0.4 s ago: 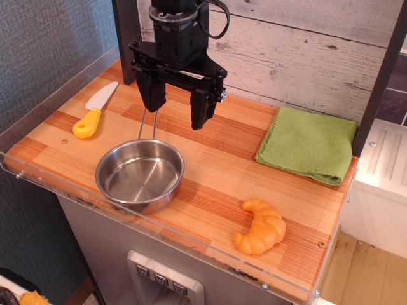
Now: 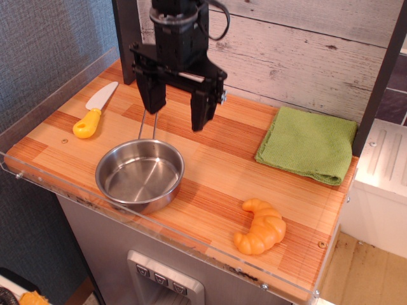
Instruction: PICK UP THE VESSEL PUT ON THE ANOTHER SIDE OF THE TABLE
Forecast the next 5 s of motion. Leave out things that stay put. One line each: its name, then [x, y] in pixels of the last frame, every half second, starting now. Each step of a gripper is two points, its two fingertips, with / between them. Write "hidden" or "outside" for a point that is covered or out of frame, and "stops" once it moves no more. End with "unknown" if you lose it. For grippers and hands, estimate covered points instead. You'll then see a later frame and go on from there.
steel pan with wire handle: [141, 174] [141, 174] [141, 174] [141, 174] [140, 174] [138, 173] [138, 173] [139, 174] [140, 174] [140, 166] [175, 126]
black robot gripper: [154, 111]/[198, 129] [149, 138]/[188, 161] [144, 166]/[177, 193] [143, 186]/[170, 213] [148, 195]/[165, 212] [154, 194]/[161, 199] [155, 195]/[163, 201] [156, 196]/[165, 206] [157, 198]/[168, 210] [161, 173]/[173, 184] [205, 129]/[217, 135]

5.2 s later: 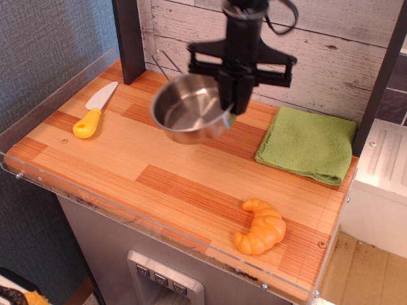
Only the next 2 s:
steel pan with wire handle: [193, 107] [187, 112] [181, 116] stops
black robot gripper: [227, 109]/[238, 114] [218, 115]/[231, 119] [209, 121]/[223, 125] [199, 108]/[233, 111] [185, 94]/[230, 101]

